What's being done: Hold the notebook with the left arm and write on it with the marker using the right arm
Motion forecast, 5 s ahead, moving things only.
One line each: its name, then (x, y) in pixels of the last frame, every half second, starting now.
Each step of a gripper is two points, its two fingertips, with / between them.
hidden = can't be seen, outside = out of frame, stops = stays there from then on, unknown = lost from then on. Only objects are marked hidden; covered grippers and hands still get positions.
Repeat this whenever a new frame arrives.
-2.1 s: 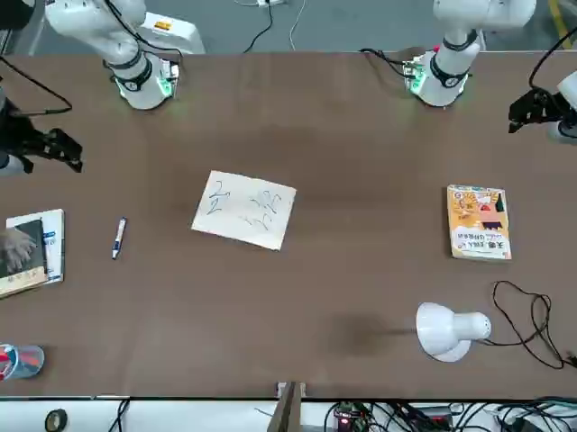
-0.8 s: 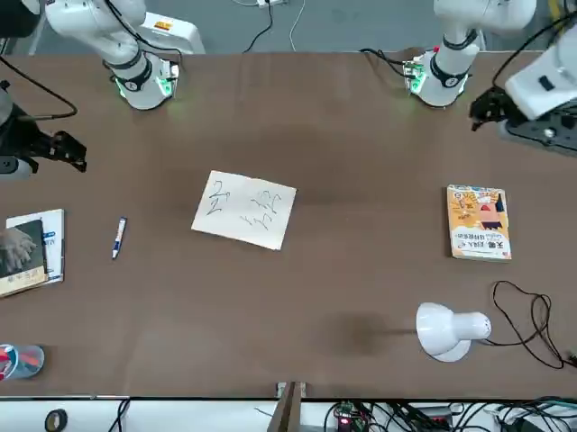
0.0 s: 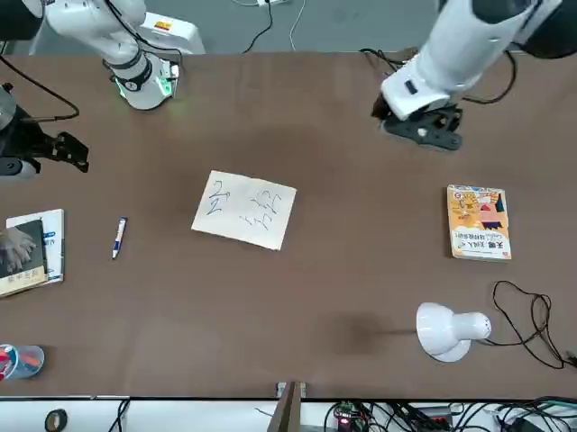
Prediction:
left gripper: (87, 173)/(87, 164) (87, 173)/(89, 165) (90, 173)/(92, 165) (78, 178)/(79, 170) (67, 185)/(69, 177) (65, 198)/(66, 189) (65, 207)/(65, 198) (70, 204)/(71, 195) (70, 200)/(72, 192) stops
right gripper: (384, 129)/(373, 114) (353, 141)/(342, 128) (323, 149)/(311, 136) (303, 162)/(292, 151) (286, 175)/(275, 165) (280, 187)/(270, 178) (274, 198)/(266, 189) (272, 204)/(264, 195) (271, 207)/(263, 198) (271, 210)/(263, 201) (272, 213)/(265, 204)

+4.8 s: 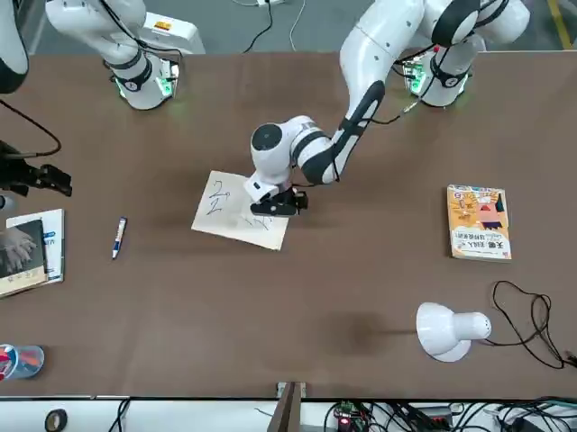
left gripper: (69, 196)/(71, 188) (73, 194)/(75, 186) (75, 193)/(77, 185) (76, 193)/(78, 185) (79, 193)/(81, 185) (78, 201)/(79, 193) (78, 212)/(79, 204) (90, 229)/(91, 220) (103, 235)/(104, 227) (118, 230)/(119, 221) (126, 228)/(127, 220)

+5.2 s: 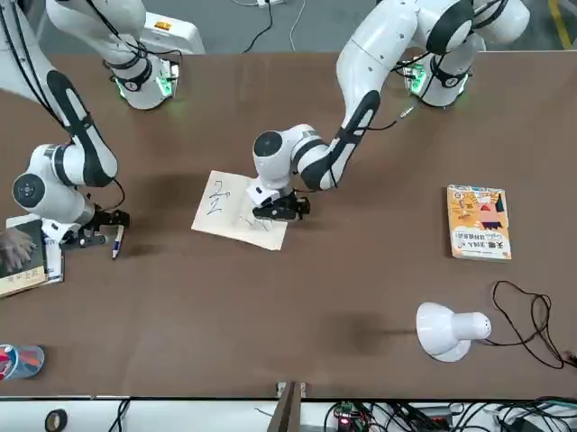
blue and white marker: (118, 238) (118, 238) (118, 238) (118, 238) (118, 238) (117, 238) (117, 238) (142, 231) (173, 222) (198, 210) (218, 197)
left gripper: (127, 228)/(129, 220) (129, 231)/(131, 222) (129, 233)/(132, 225) (129, 235)/(132, 227) (127, 236)/(129, 229) (121, 238)/(123, 231) (121, 238)/(122, 231) (144, 232)/(146, 226) (174, 225)/(176, 220) (200, 214)/(202, 210) (220, 202)/(221, 199)

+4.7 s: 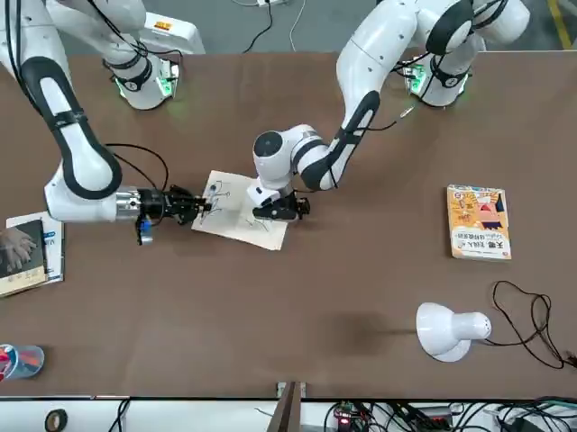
blue and white marker: (207, 203) (225, 193) (223, 192) (222, 191) (222, 190) (224, 191) stops
left gripper: (210, 209)/(211, 205) (227, 198)/(228, 194) (226, 197)/(227, 193) (225, 195)/(226, 192) (225, 195)/(226, 191) (227, 195)/(228, 192) stops

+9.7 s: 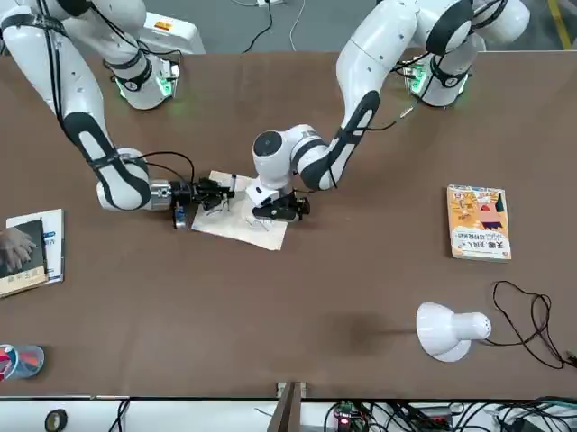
blue and white marker: (231, 192) (229, 193) (227, 195) (228, 195) (231, 193) (235, 191) (237, 191) (239, 190) (234, 190) (210, 190) (168, 192)
left gripper: (234, 196)/(234, 193) (232, 198)/(233, 194) (230, 200)/(231, 196) (231, 200)/(232, 196) (234, 198)/(234, 194) (238, 196)/(239, 192) (240, 195)/(241, 192) (242, 195)/(243, 192) (236, 195)/(237, 192) (213, 194)/(213, 190) (172, 193)/(172, 188)

